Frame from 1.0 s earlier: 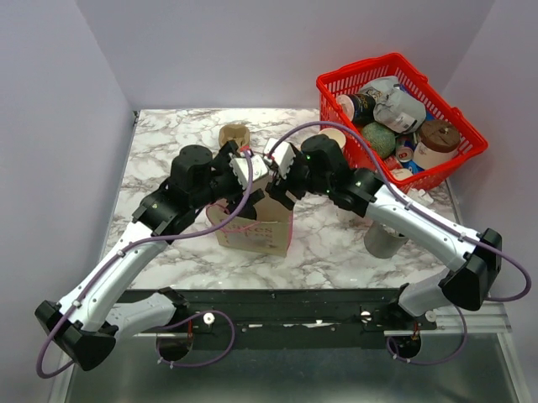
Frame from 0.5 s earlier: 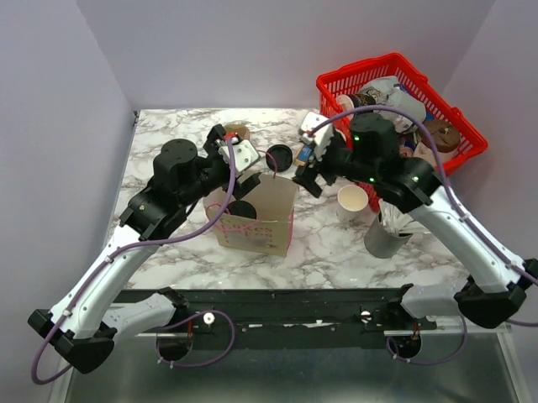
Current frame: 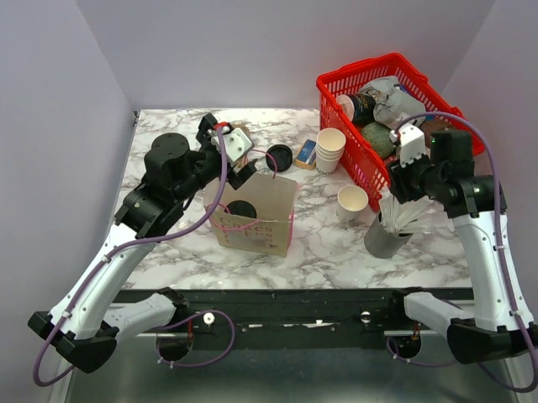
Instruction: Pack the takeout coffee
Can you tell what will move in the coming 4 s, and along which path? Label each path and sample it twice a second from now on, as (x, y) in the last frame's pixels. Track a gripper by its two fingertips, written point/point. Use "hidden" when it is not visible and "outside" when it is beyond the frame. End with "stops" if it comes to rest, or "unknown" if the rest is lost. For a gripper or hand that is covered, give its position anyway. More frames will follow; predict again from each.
white paper-wrapped straw: (397, 217) (397, 217) (397, 217) (399, 211) (384, 165) (327, 157) (287, 204) (282, 227) (282, 227)
robot's left gripper: (232, 128)/(257, 158) (231, 128)/(256, 157) (226, 128)/(251, 156) (227, 128)/(252, 157) (226, 126)/(251, 154) (199, 116)/(229, 139) (188, 114)/(220, 135) (169, 92)/(207, 105) (165, 88)/(203, 99)
robot's right gripper: (391, 189)/(406, 181) (396, 203)/(407, 197) (395, 198)/(403, 194) (402, 190)/(402, 190) (410, 140)/(410, 140) (341, 117)/(341, 117) (290, 151)/(301, 123) (321, 104)/(354, 88) (322, 106)/(355, 91)

